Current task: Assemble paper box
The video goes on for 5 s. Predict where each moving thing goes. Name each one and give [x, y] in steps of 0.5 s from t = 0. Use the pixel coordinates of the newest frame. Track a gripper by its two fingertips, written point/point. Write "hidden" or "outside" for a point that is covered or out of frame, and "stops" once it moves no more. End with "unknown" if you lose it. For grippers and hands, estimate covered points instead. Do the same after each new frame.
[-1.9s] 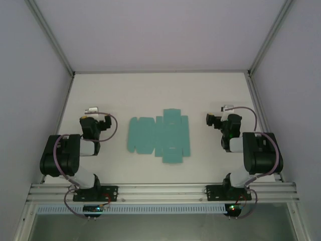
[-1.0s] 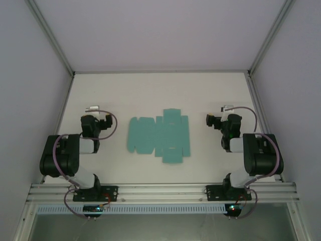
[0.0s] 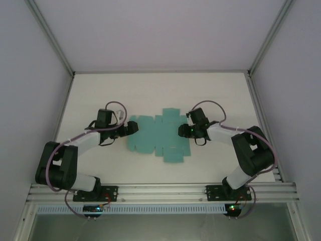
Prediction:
teal paper box: [160, 135] [160, 133] [161, 116] [161, 114] [161, 126] [161, 134] [163, 138] [164, 139] [162, 137] [160, 133] [159, 131]
robot's left gripper: [125, 129]/[138, 126] [139, 127]/[139, 127] [136, 112]/[136, 112] [134, 111]/[134, 111] [117, 120]/[129, 114] [134, 110]/[145, 105] [152, 103]/[160, 100] [159, 110]/[164, 107] [165, 101]/[169, 97] [153, 100]/[161, 95] [122, 114]/[137, 109]
robot's right gripper: [179, 130]/[185, 131] [179, 128]/[185, 129] [190, 116]/[199, 117] [188, 118]/[189, 118] [184, 124]/[184, 124] [178, 119]/[178, 118] [175, 117]/[175, 117] [176, 117]/[176, 116] [179, 116]/[179, 116] [181, 115]/[181, 115] [181, 115]/[181, 115]

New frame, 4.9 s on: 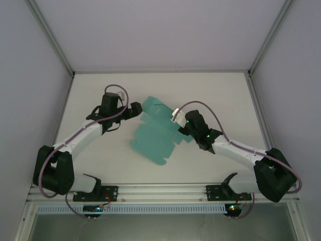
teal paper box: [159, 131] [161, 132] [161, 132] [165, 132] [171, 130] [172, 128] [172, 128] [171, 128] [171, 127] [170, 125] [168, 131]
robot's left gripper: [125, 111]/[139, 106] [128, 119]/[142, 117] [139, 122]/[152, 122] [123, 120]/[138, 117] [127, 116]/[139, 115] [145, 115]/[152, 117] [150, 114]/[157, 118] [152, 121]/[157, 124] [155, 114]/[157, 115] [157, 110]/[158, 110] [158, 115]/[159, 116]
robot's right gripper: [181, 115]/[182, 115] [183, 116]/[183, 116] [181, 114]/[181, 114] [180, 111]/[180, 111] [173, 106]/[173, 106] [173, 107]/[173, 107] [176, 108]/[176, 108] [175, 109]/[175, 109] [176, 109]/[176, 109] [177, 113]/[177, 110] [174, 112]/[186, 100]

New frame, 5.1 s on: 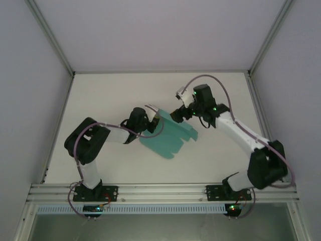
teal paper box: [168, 133] [168, 135] [167, 133] [167, 132] [161, 126] [158, 127] [157, 127] [155, 126] [157, 132] [158, 134] [161, 133]
robot's left gripper: [159, 116]/[159, 116] [160, 117]/[161, 118] [160, 116]/[163, 118] [165, 112]/[166, 113] [156, 109]/[157, 110] [152, 114]/[153, 114] [149, 108]/[150, 108] [147, 108]/[151, 108] [143, 120]/[152, 121] [149, 120]/[153, 120] [151, 119]/[152, 119]
robot's right gripper: [171, 111]/[182, 100] [167, 116]/[172, 113] [168, 117]/[172, 114] [168, 116]/[172, 113] [181, 115]/[194, 108] [179, 118]/[182, 116] [179, 114]/[179, 114] [178, 116]/[178, 115] [179, 125]/[179, 125] [179, 124]/[179, 124] [187, 122]/[197, 120]

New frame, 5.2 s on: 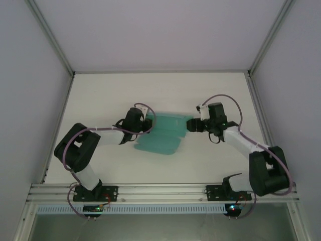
teal paper box: [162, 132] [161, 133] [161, 133] [162, 130] [162, 128] [161, 126] [160, 125] [161, 124] [160, 130] stops
robot's left gripper: [151, 119]/[152, 119] [150, 119]/[151, 119] [150, 119]/[150, 119] [150, 119]/[151, 119] [149, 119]/[150, 119] [150, 115]/[151, 115] [148, 114]/[149, 114] [149, 113]/[150, 114] [153, 117]/[154, 118] [156, 116]/[157, 117] [156, 115]/[157, 116]
robot's right gripper: [187, 122]/[196, 120] [184, 119]/[195, 116] [179, 114]/[194, 110] [171, 116]/[186, 111] [183, 120]/[200, 116] [186, 133]/[202, 131] [180, 127]/[195, 123] [181, 126]/[195, 120] [181, 129]/[187, 125] [176, 130]/[176, 130] [177, 129]/[180, 126]

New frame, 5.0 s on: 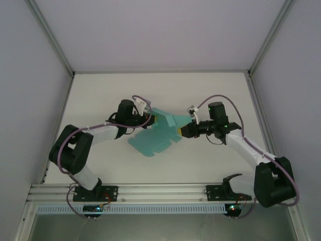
teal paper box: [159, 131] [159, 130] [158, 127] [157, 128] [156, 130] [154, 131] [153, 131] [152, 131] [154, 131] [160, 130] [164, 128]
robot's left gripper: [156, 115]/[157, 116] [154, 116]/[155, 116] [152, 115]/[153, 115] [152, 116]/[152, 116] [153, 118]/[153, 118] [148, 119]/[149, 119] [146, 117]/[147, 117] [147, 117]/[147, 117] [146, 119]/[147, 119] [147, 119]/[148, 119] [150, 118]/[151, 118]
robot's right gripper: [177, 129]/[180, 126] [178, 134]/[189, 124] [180, 136]/[191, 126] [178, 135]/[190, 127] [171, 126]/[184, 118] [174, 124]/[189, 115] [193, 120]/[205, 118] [175, 127]/[178, 124] [167, 127]/[171, 125] [169, 122]/[173, 121] [176, 117]/[176, 117]

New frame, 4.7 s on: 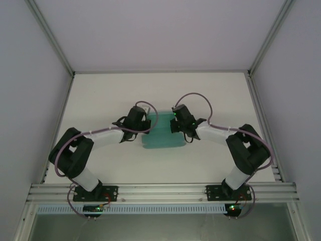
teal paper box: [162, 130] [164, 128] [166, 127] [168, 126] [170, 126] [167, 127] [161, 127] [157, 131] [154, 138] [154, 145] [157, 141]
robot's left gripper: [149, 120]/[149, 121] [151, 118]/[152, 118] [151, 118]/[152, 118] [152, 117]/[153, 118] [154, 116]/[155, 116] [152, 117]/[153, 117] [146, 117]/[147, 117] [148, 116]/[149, 116] [152, 128]/[152, 129] [155, 135]/[156, 136] [159, 132]/[159, 133]
robot's right gripper: [174, 120]/[174, 120] [176, 117]/[178, 117] [174, 115]/[180, 115] [178, 115]/[179, 115] [183, 114]/[184, 114] [179, 115]/[185, 116] [168, 118]/[183, 114] [175, 119]/[192, 115] [206, 121]/[225, 121] [209, 124]/[228, 126] [210, 125]/[228, 128]

